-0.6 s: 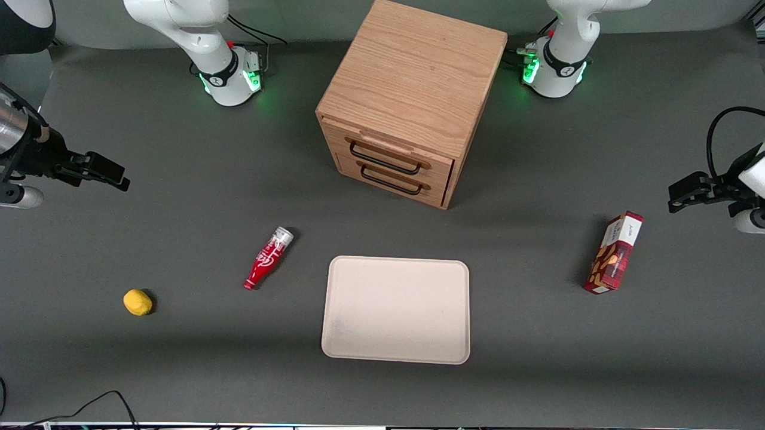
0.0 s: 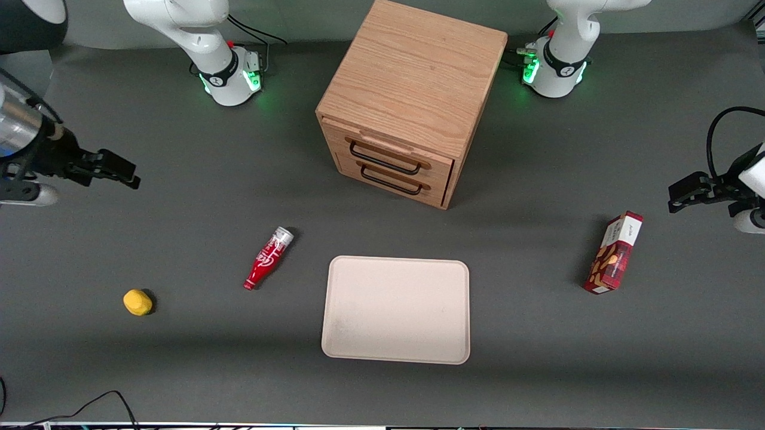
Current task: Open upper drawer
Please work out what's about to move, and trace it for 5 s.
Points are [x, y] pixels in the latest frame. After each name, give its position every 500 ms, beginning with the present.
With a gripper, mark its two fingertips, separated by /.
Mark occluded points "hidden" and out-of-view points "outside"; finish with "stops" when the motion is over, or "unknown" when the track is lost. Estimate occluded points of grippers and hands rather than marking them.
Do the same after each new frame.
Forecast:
upper wooden drawer with black handle: [405, 111] [405, 111] [405, 111] [405, 111] [405, 111] [402, 119] [391, 144] [381, 167] [372, 186] [368, 195] [368, 195]
gripper: [93, 182]/[138, 185] [215, 172]/[257, 151] [328, 174]/[356, 141] [361, 192]/[382, 158] [364, 195]/[383, 162] [364, 207]/[382, 173] [345, 229]/[364, 195] [327, 261]/[350, 228] [318, 275]/[341, 242] [308, 288]/[332, 254] [311, 286]/[336, 252]

